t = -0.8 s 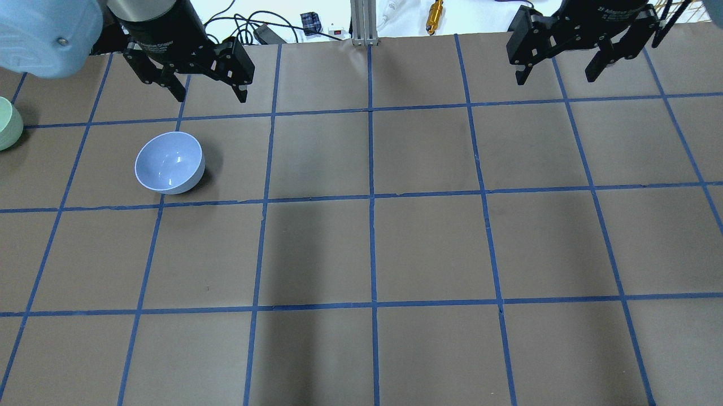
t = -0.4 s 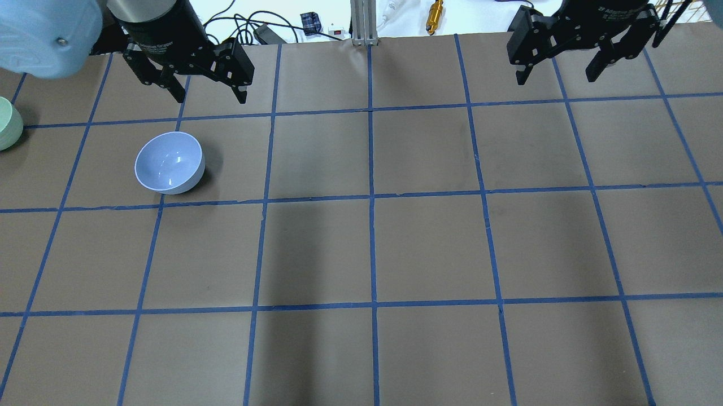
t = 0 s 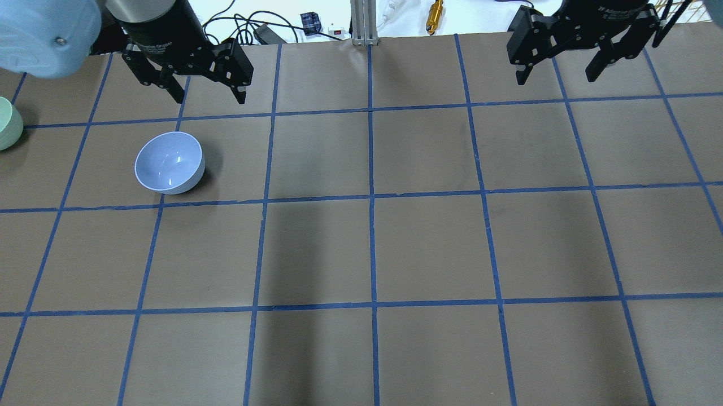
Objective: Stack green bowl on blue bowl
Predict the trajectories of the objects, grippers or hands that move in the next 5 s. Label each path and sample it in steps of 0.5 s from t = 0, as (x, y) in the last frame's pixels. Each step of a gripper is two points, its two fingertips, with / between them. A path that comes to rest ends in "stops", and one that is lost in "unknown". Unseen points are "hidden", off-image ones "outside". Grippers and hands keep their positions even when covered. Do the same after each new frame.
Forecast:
green bowl: (5, 124) (5, 124) (5, 124) (5, 124) (5, 124) (4, 126) (2, 130) (1, 133) (1, 128) (3, 92) (51, 94)
robot's left gripper: (178, 99)/(233, 99) (77, 95)/(126, 104) outside/(1, 123) outside outside outside outside outside outside outside (7, 108)/(6, 110)

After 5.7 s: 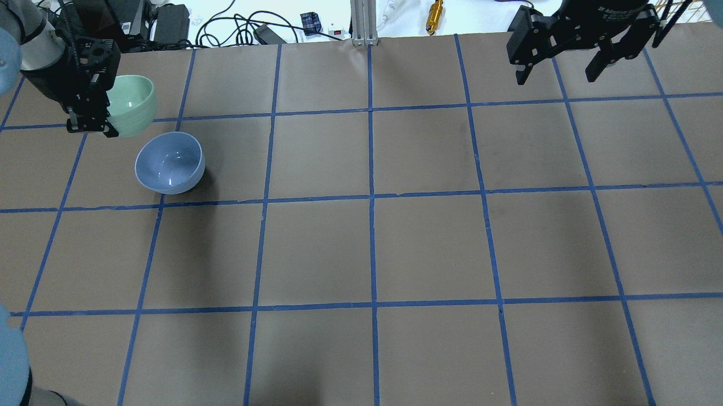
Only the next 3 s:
green bowl: (125, 106) (148, 132) (168, 157) stops
robot's left gripper: (112, 132)/(111, 134) (144, 165)/(143, 166) (155, 174)/(155, 178) (145, 140)/(148, 171) (94, 112)/(112, 146) (89, 123)/(133, 139) (164, 135)/(219, 135)

